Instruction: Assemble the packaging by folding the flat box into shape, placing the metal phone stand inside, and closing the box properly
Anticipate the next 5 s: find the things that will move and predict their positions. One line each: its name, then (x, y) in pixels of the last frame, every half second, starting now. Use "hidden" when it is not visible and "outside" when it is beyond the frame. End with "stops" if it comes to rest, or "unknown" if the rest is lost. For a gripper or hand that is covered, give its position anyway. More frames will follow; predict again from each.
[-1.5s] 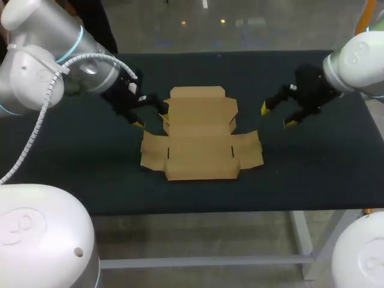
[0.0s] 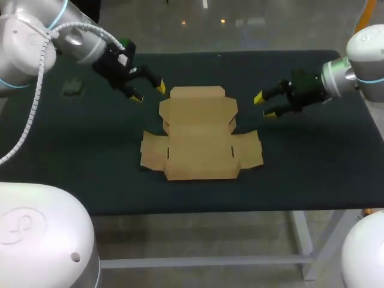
brown cardboard box: (201, 136) (201, 136) (201, 136) (201, 136) (201, 136) (200, 132) (199, 129) (198, 126) (197, 118) (195, 114) (194, 109)
robot's left gripper: (149, 92) (146, 89) (146, 89) (143, 91) (142, 93) (142, 94) (144, 94) (144, 93) (138, 87) (145, 78) (151, 74)
robot's right gripper: (264, 108) (252, 105) (243, 106) (236, 108) (231, 108) (230, 104) (232, 98) (235, 99) (235, 89) (234, 84) (233, 80)

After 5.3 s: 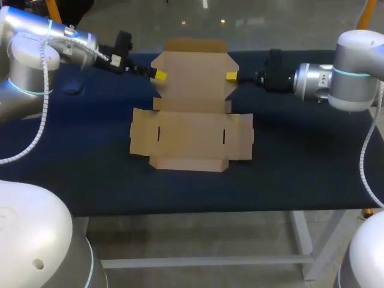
brown cardboard box: (193, 107) (189, 102) (187, 99) (188, 96) (189, 95) (191, 91) (193, 86) (195, 81) (197, 77) stops
robot's left gripper: (156, 74) (164, 72) (169, 70) (170, 69) (171, 69) (172, 65) (175, 60) (175, 56) (177, 52) stops
robot's right gripper: (231, 77) (228, 73) (226, 69) (226, 67) (226, 65) (235, 59) (247, 65) (252, 72) (256, 87) (258, 96) (254, 95)

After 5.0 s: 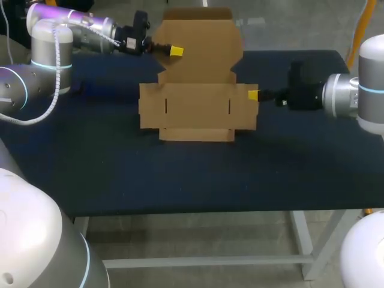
brown cardboard box: (199, 75) (201, 74) (206, 72) (209, 74) (210, 77) (209, 77) (209, 77) (208, 78) (208, 79) stops
robot's left gripper: (178, 50) (180, 50) (186, 48) (189, 49) (187, 59) (188, 57) (188, 55) (186, 57) (187, 59) stops
robot's right gripper: (254, 95) (256, 105) (255, 117) (256, 126) (252, 133) (246, 134) (243, 135) (232, 138) (227, 139) (220, 141) (213, 139)

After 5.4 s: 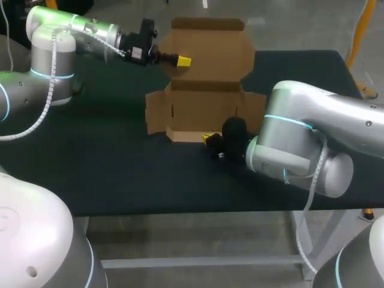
brown cardboard box: (206, 80) (206, 80) (206, 80) (206, 81) (207, 84) (207, 89) (207, 93) (206, 97) stops
robot's left gripper: (185, 61) (185, 61) (185, 61) (185, 61) (186, 66) (187, 77) (186, 84) (185, 89) stops

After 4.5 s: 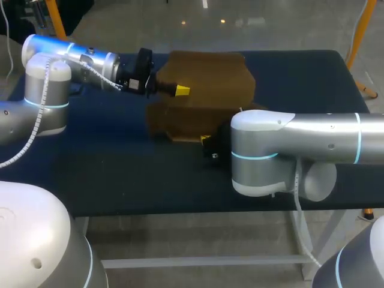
robot's right gripper: (206, 140) (206, 140) (206, 140) (205, 140) (206, 142) (214, 149) (226, 154) (246, 153) (270, 144) (279, 137) (274, 126)

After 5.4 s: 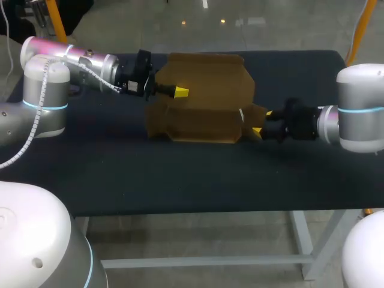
robot's right gripper: (262, 123) (257, 122) (257, 126) (255, 129) (252, 132) (249, 135) (243, 137) (236, 139) (240, 142) (248, 147) (263, 145)

